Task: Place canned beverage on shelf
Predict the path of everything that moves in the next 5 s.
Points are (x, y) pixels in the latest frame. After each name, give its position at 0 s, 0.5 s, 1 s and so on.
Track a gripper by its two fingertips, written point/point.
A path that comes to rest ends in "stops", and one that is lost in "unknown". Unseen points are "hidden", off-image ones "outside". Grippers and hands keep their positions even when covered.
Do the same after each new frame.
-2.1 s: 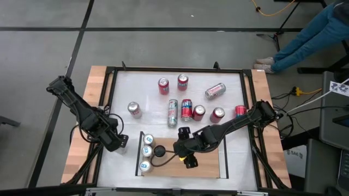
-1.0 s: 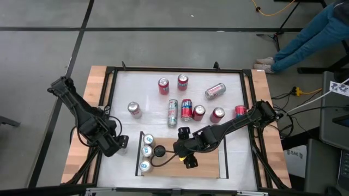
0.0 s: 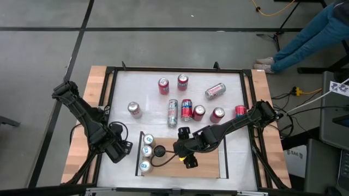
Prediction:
white can with black lid: hidden hidden hidden (129, 146) (130, 142) (133, 137) (139, 119) (149, 108) (153, 107) (157, 106) (158, 105)
robot's left gripper: (114, 144)/(123, 147) (116, 139)/(122, 146) (120, 137)/(122, 147) (123, 139)/(125, 149) (119, 135)/(121, 145) (125, 127)/(127, 137) (132, 111)/(134, 120) (142, 101)/(142, 111) (150, 100)/(150, 110) (153, 99)/(153, 110) (154, 98)/(155, 109)
robot's right gripper: (180, 157)/(178, 142) (180, 157)/(178, 142) (180, 157)/(178, 142) (180, 157)/(178, 142) (179, 154)/(176, 139) (164, 137)/(162, 121) (159, 119)/(158, 104) (156, 115)/(155, 100) (158, 113)/(157, 98) (162, 114)/(162, 99) (164, 115)/(164, 100)

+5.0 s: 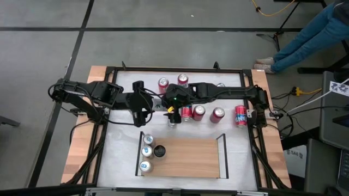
white can with black lid: (158, 105) (159, 105) (159, 105) (159, 105) (163, 102) (178, 108) (187, 125) (190, 136) (187, 145) (187, 153) (186, 153)
robot's left gripper: (154, 98)/(155, 109) (155, 98)/(156, 109) (155, 99)/(156, 109) (155, 99)/(156, 110) (154, 96)/(154, 112) (144, 94)/(145, 110) (157, 104)/(156, 120) (165, 111)/(163, 128) (170, 119)/(168, 136) (174, 127)/(172, 144) (174, 128)/(172, 145)
robot's right gripper: (164, 115)/(164, 100) (163, 114)/(163, 100) (162, 111)/(162, 102) (162, 112)/(162, 102) (168, 110)/(168, 100) (187, 116)/(187, 106) (186, 135)/(188, 126) (184, 147)/(185, 137) (181, 153)/(182, 143) (182, 160)/(183, 149) (181, 159)/(182, 148)

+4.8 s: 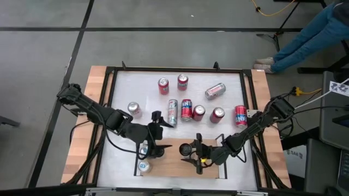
white can with black lid: (186, 151) (185, 155) (184, 157) (178, 156) (174, 149) (179, 143) (182, 143) (181, 143) stops
robot's left gripper: (174, 128)/(172, 145) (174, 128)/(173, 145) (174, 128)/(173, 145) (174, 128)/(172, 144) (171, 120)/(171, 136) (169, 110)/(171, 126) (170, 104)/(173, 119) (170, 103)/(174, 118) (176, 113)/(178, 127) (175, 121)/(177, 135) (177, 130)/(179, 145)
robot's right gripper: (181, 159)/(182, 149) (178, 160)/(179, 149) (176, 161)/(176, 150) (171, 159)/(171, 148) (171, 157)/(168, 147) (177, 152)/(172, 143) (178, 150)/(174, 141) stops

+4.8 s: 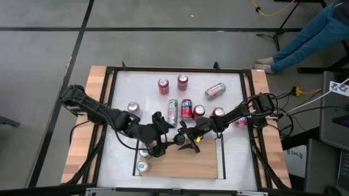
white can with black lid: (179, 141) (179, 139) (178, 139) (178, 139) (178, 138) (178, 138) (179, 140) (179, 144) (177, 147) (176, 151) (173, 154)
robot's left gripper: (174, 128)/(176, 142) (179, 130)/(182, 144) (180, 130)/(183, 143) (179, 129)/(183, 143) (179, 131)/(182, 141) (179, 131)/(182, 141) (180, 133)/(182, 143) (181, 138)/(182, 149) (177, 143)/(178, 154) (176, 145)/(177, 155) (175, 149)/(175, 160)
robot's right gripper: (177, 148)/(173, 140) (177, 148)/(173, 139) (176, 146)/(172, 137) (175, 146)/(172, 137) (175, 146)/(172, 137) (175, 146)/(172, 137) (177, 148)/(172, 135) (180, 152)/(173, 139) stops

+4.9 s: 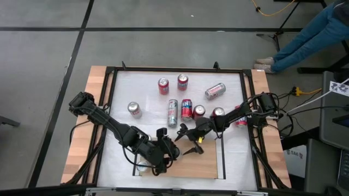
white can with black lid: (174, 153) (168, 158) (162, 164) (160, 166) (157, 167) stops
robot's left gripper: (176, 147)/(176, 158) (172, 156)/(171, 167) (165, 160)/(164, 171) (164, 160)/(162, 171) (160, 163)/(157, 174) stops

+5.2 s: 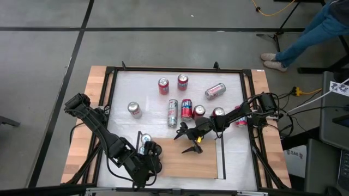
robot's left gripper: (160, 160)/(157, 173) (160, 159)/(157, 173) (161, 160)/(157, 173) (161, 160)/(158, 174) (162, 159)/(159, 172) (162, 159)/(159, 172) (164, 159)/(160, 173) (167, 146)/(165, 161) (166, 110)/(169, 121) (160, 93)/(167, 99) (166, 92)/(174, 98)
robot's right gripper: (181, 152)/(174, 139) (181, 152)/(174, 139) (181, 152)/(174, 139) (181, 152)/(174, 139) (181, 152)/(174, 139) (181, 152)/(174, 139) (181, 152)/(174, 139) (181, 152)/(174, 139) (181, 152)/(174, 139) (186, 138)/(179, 123) (193, 106)/(192, 90)

